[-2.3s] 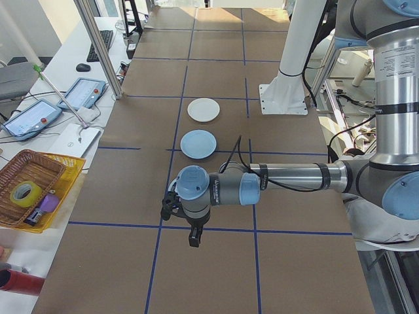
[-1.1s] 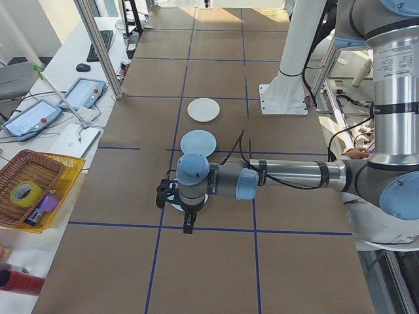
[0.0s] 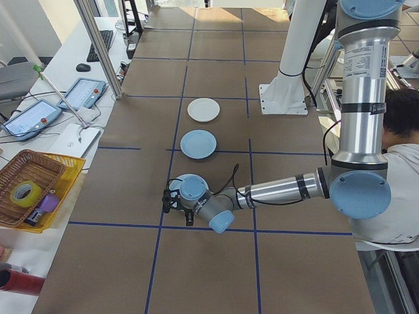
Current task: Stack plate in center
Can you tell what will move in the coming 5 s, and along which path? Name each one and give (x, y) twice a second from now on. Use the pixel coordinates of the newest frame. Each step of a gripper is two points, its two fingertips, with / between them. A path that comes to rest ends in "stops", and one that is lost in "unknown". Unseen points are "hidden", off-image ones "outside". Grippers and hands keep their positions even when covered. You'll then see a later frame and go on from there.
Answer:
light blue plate: (189, 192) (189, 191) (191, 185) (195, 175) (196, 161) (196, 146) (197, 141) stops
robot gripper: (189, 225)/(190, 220) (190, 223)/(190, 218) (191, 215)/(191, 212) (192, 206)/(192, 202) (194, 189)/(195, 186) (198, 170)/(198, 167) (199, 155)/(200, 151) (200, 141)/(201, 138) (201, 129)/(202, 126) (205, 126)/(206, 122) (210, 122)/(210, 118)

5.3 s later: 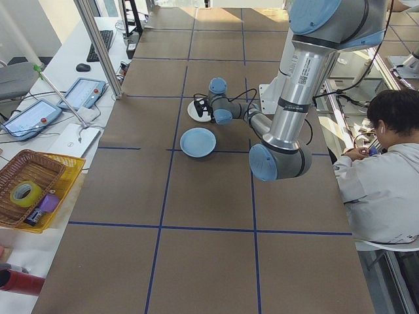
white plate: (204, 110) (204, 110) (203, 109) (202, 109) (198, 126) (197, 138) (198, 141) stops
robot gripper: (212, 120)/(212, 116) (212, 120)/(212, 118) (207, 121)/(207, 119) (201, 123)/(201, 120) (193, 143)/(194, 140) (193, 154)/(194, 152) (193, 160)/(193, 157) (178, 175)/(180, 171) (174, 195)/(176, 190) (176, 216)/(177, 211) (177, 237)/(179, 232)

